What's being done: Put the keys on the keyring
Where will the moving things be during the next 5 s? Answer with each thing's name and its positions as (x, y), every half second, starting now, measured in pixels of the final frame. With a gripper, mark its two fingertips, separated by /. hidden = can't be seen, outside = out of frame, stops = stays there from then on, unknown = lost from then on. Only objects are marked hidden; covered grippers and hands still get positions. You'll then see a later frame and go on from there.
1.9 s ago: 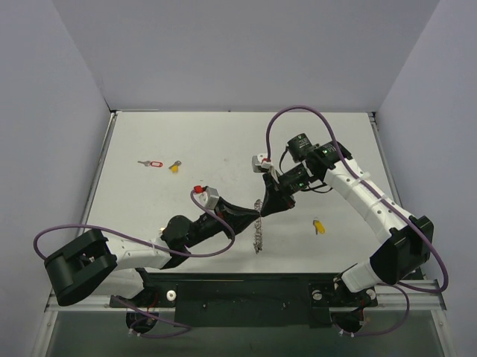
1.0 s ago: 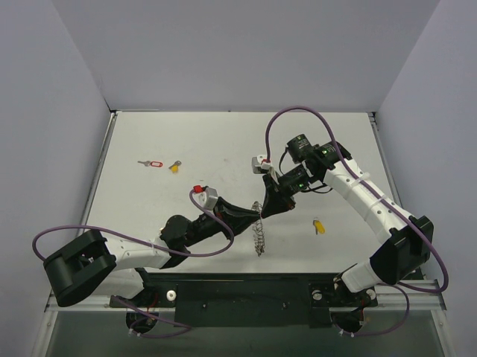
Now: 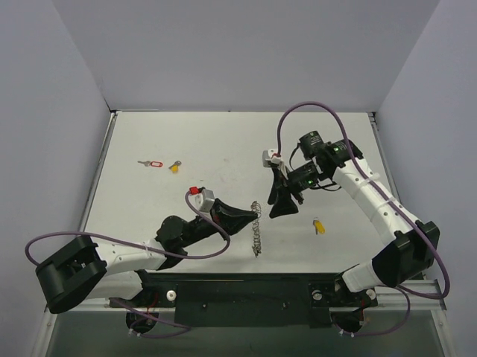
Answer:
large wire keyring with small rings: (256, 228) (252, 233) (248, 238) (246, 242) stops
robot's left gripper: (257, 214)/(257, 214) (251, 213)/(251, 213) (250, 226)/(250, 226) (248, 228)/(248, 228) stops
robot's right gripper: (270, 216)/(268, 204) (301, 207)/(307, 194) (313, 205)/(324, 188) (313, 212)/(328, 200) (319, 213)/(328, 210) (316, 216)/(322, 216) (316, 219)/(321, 219) (315, 219)/(319, 219) stops

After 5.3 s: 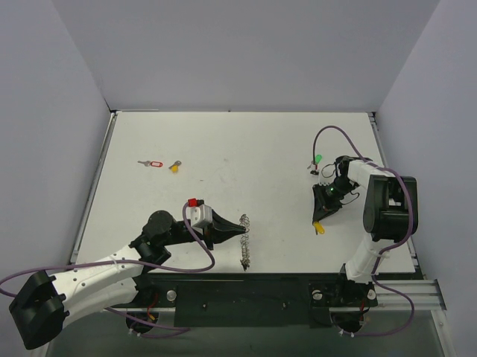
large wire keyring with small rings: (244, 242) (245, 241) (252, 230) (257, 227) (258, 229) (254, 225) stops
key with yellow tag: (318, 227) (314, 219) (302, 202) (289, 215) (273, 219) (274, 224) (269, 222) (264, 219) stops
robot's left gripper: (245, 230)/(245, 230) (245, 230)/(245, 230) (252, 219)/(252, 219) (261, 220)/(261, 220) (261, 214)/(261, 214) (255, 212)/(255, 212) (258, 214)/(258, 214) (258, 212)/(258, 212) stops
robot's right gripper: (314, 220)/(316, 220) (315, 218)/(316, 218) (305, 196)/(305, 194) (290, 213)/(289, 210) (277, 216)/(276, 213) (276, 222)/(276, 220) (269, 213)/(269, 211) (265, 212)/(265, 211) stops

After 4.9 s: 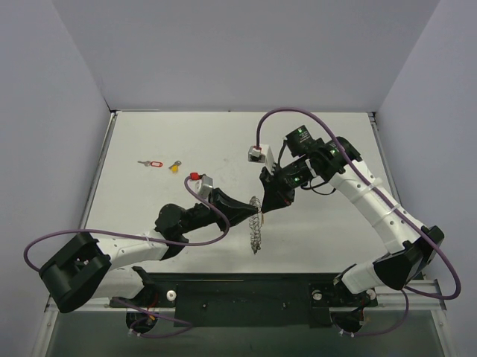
large wire keyring with small rings: (256, 224) (257, 222) (252, 234) (252, 241) (254, 236) (256, 229) (256, 223) stops
key with yellow tag: (262, 219) (262, 219) (273, 218) (275, 221) (277, 225) (272, 217) (268, 210) (266, 208) (265, 209) (264, 210) (265, 213)
robot's left gripper: (257, 209)/(257, 209) (256, 209)/(256, 209) (252, 220)/(252, 220) (250, 231)/(250, 231) (253, 224)/(253, 224) (255, 205)/(255, 205) stops
robot's right gripper: (262, 210)/(263, 209) (262, 212)/(262, 210) (274, 214)/(274, 212) (276, 217)/(275, 215) (277, 220)/(276, 218) (272, 208)/(272, 206) (268, 204)/(268, 202) (266, 201)/(266, 199) (266, 200)/(266, 198) (265, 203)/(265, 202) (266, 206)/(266, 204)

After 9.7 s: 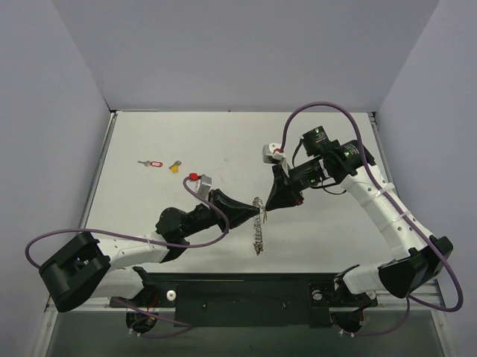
large wire keyring with small rings: (258, 225) (258, 225) (258, 225) (258, 225) (257, 226) (253, 230) (256, 230) (254, 218) (248, 205) (244, 205) (246, 210)
key with yellow tag: (265, 215) (265, 216) (265, 214) (264, 214) (264, 216) (268, 219) (278, 224) (283, 204) (285, 201) hidden hidden
robot's left gripper: (259, 210)/(259, 210) (259, 210)/(259, 210) (259, 210)/(259, 210) (259, 210)/(259, 210) (258, 209)/(258, 209) (253, 217)/(253, 217) (254, 219)/(254, 219) (257, 205)/(257, 205) (249, 195)/(249, 195) (245, 195)/(245, 195) (248, 202)/(248, 202)
robot's right gripper: (266, 209)/(265, 207) (265, 209)/(265, 207) (266, 208)/(266, 206) (265, 208)/(265, 206) (265, 209)/(264, 208) (270, 215)/(269, 213) (280, 223)/(279, 220) (286, 198)/(285, 195) (284, 198)/(284, 195) (267, 202)/(267, 199) (260, 199)/(259, 197)

